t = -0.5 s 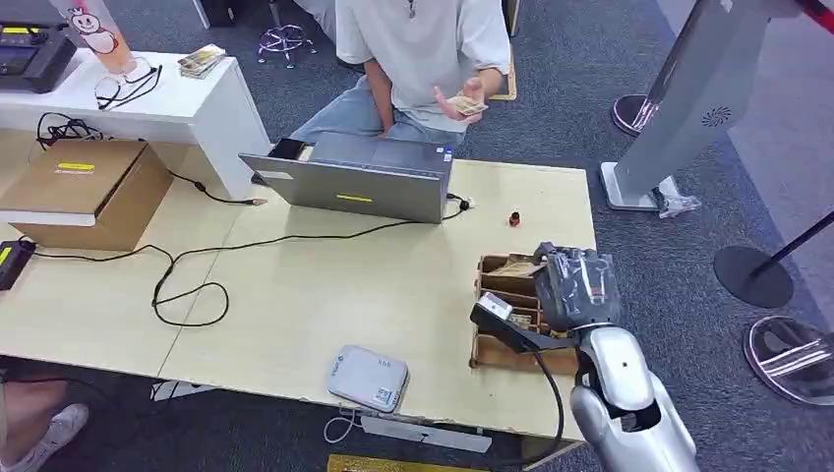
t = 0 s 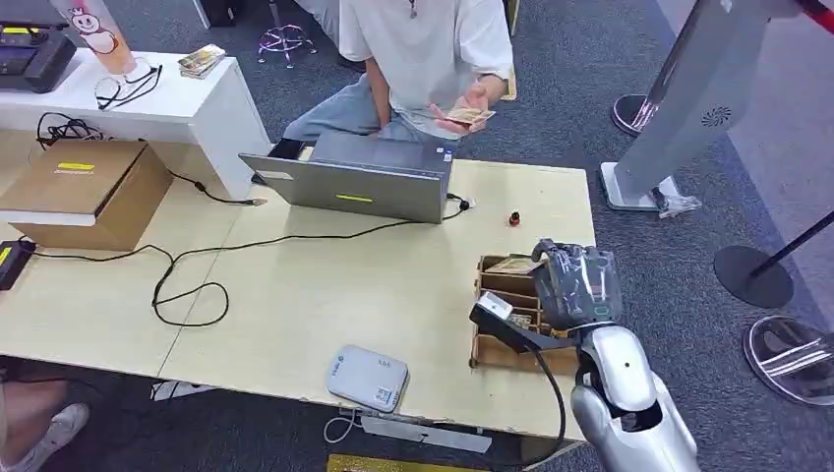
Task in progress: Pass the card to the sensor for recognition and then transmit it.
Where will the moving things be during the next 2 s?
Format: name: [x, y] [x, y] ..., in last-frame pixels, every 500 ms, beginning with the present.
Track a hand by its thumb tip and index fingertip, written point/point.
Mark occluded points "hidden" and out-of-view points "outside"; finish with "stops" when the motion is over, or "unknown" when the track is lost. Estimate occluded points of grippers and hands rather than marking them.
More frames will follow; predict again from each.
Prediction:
yellow printed card: [515, 266] [509, 259] [502, 256] [487, 252] [471, 240]
yellow printed card: [469, 116] [492, 142] [497, 167] [496, 185] [486, 191]
robot hand: [534, 270]/[537, 258] [532, 263]/[532, 252] [529, 262]/[524, 248] [515, 259]/[510, 245] [499, 247]/[494, 232]
human hand: [433, 107]/[452, 130] [449, 142]/[461, 159] [455, 167]/[466, 189] [453, 186]/[463, 209] [439, 193]/[449, 216]

